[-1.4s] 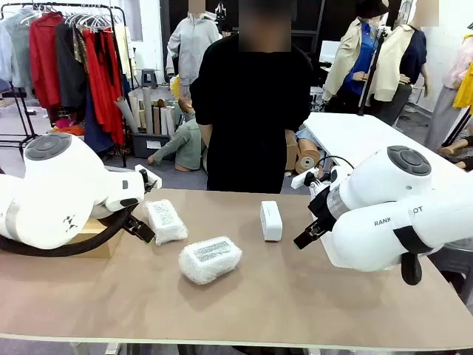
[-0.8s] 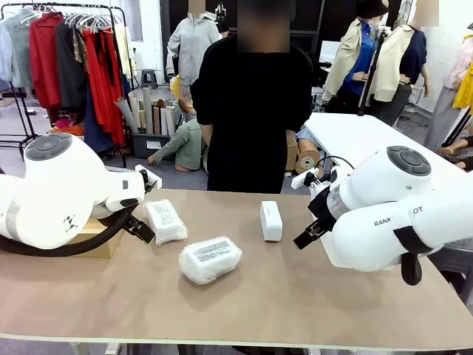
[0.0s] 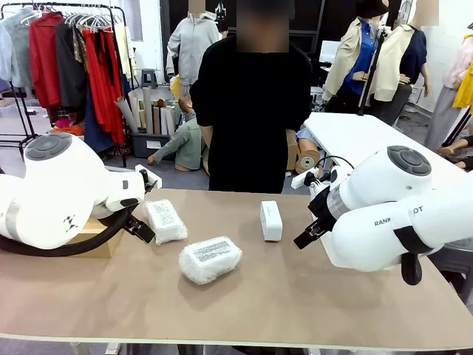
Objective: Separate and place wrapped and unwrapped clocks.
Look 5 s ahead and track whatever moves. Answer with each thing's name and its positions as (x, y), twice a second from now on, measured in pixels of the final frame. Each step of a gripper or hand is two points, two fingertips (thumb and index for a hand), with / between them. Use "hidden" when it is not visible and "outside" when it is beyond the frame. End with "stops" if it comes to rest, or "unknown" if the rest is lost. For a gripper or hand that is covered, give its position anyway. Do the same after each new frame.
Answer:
robot's left gripper: (149, 240)/(125, 224) (149, 240)/(125, 224) (156, 251)/(133, 236) (154, 235)/(139, 218) (148, 207)/(147, 185) (143, 205)/(147, 183) (141, 205)/(145, 183) (129, 188)/(137, 168) (124, 166)/(134, 147) (119, 160)/(128, 143) (120, 161)/(129, 144)
robot's right gripper: (319, 229)/(297, 245) (319, 229)/(297, 245) (315, 231)/(293, 248) (297, 231)/(278, 249) (296, 203)/(286, 223) (306, 191)/(302, 213) (304, 190)/(301, 213) (314, 162)/(317, 186) (328, 151)/(334, 172) (342, 149)/(350, 167) (342, 150)/(350, 168)

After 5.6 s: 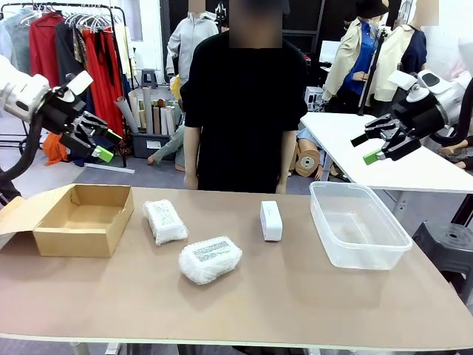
hand on the right: (276, 197)/(280, 204) (276, 197)/(279, 204) (277, 197)/(281, 204) (283, 171)/(286, 178) (290, 144)/(292, 152) (270, 169)/(274, 185) (269, 169)/(273, 186) (271, 168)/(275, 184) (274, 167)/(277, 183) stops

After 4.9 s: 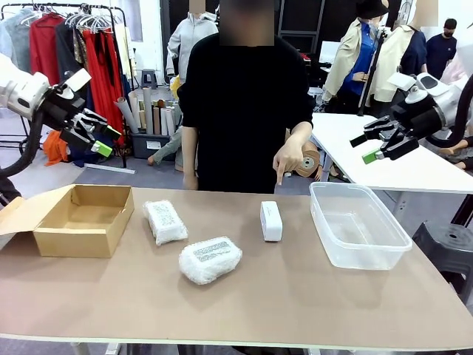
hand on the right: (275, 169)/(279, 185) (273, 167)/(277, 183) (272, 166)/(275, 182) (271, 166)/(274, 182) (271, 166)/(275, 182) (271, 166)/(276, 182) (271, 166)/(276, 182) outside (313, 175)/(317, 180) outside outside
robot's right gripper: (352, 145)/(364, 159) (346, 145)/(356, 159) (326, 151)/(322, 162) (323, 158)/(312, 167) (322, 158)/(311, 167) (307, 166)/(288, 174) (303, 181)/(277, 188) (292, 192)/(265, 195) (287, 196)/(259, 197) (287, 200)/(259, 201) (285, 210)/(257, 209)

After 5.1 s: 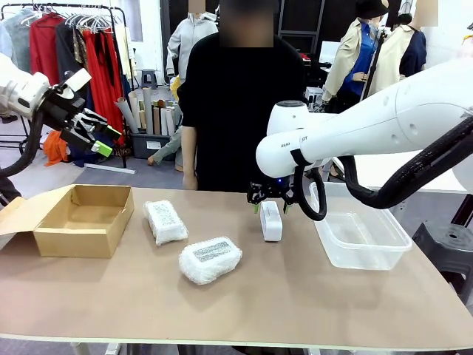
white unwrapped clock: (271, 220) (271, 220) (271, 220) (272, 220) (271, 199) (267, 171) (263, 149) (262, 143) (262, 144) (262, 144) (269, 142)
robot's right gripper: (285, 211)/(257, 210) (285, 217)/(257, 216) (282, 221)/(261, 220) (279, 220)/(264, 220) (279, 203)/(264, 202) (276, 173)/(260, 172) (271, 147)/(254, 146) (270, 142)/(253, 140) (270, 143)/(253, 141) (270, 143)/(253, 141) (274, 141)/(257, 140)

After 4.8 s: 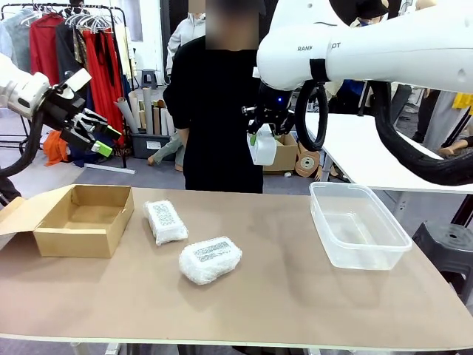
white unwrapped clock: (262, 144) (281, 138) (306, 143) (336, 162) (358, 179) (358, 185) (357, 186) (357, 187) (357, 201) (358, 215) (359, 225)
robot's right gripper: (271, 143)/(253, 142) (289, 138)/(271, 136) (316, 143)/(297, 140) (345, 154)/(326, 152) (368, 179)/(351, 178) (366, 185)/(350, 185) (366, 187)/(350, 186) (366, 187)/(350, 186) (365, 200)/(349, 199) (366, 215)/(350, 214) (367, 222)/(351, 221)

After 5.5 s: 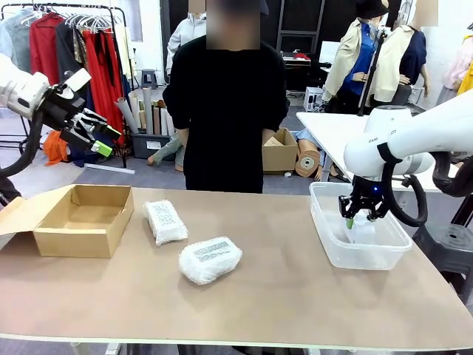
robot's right gripper: (366, 226)/(350, 225) (365, 232)/(349, 231) (364, 233)/(348, 232) (366, 234)/(345, 232) (372, 230)/(342, 228) (377, 214)/(346, 212) (377, 200)/(346, 199) (376, 202)/(346, 201) (366, 190)/(341, 190) (343, 163)/(335, 168) (335, 142)/(334, 145)

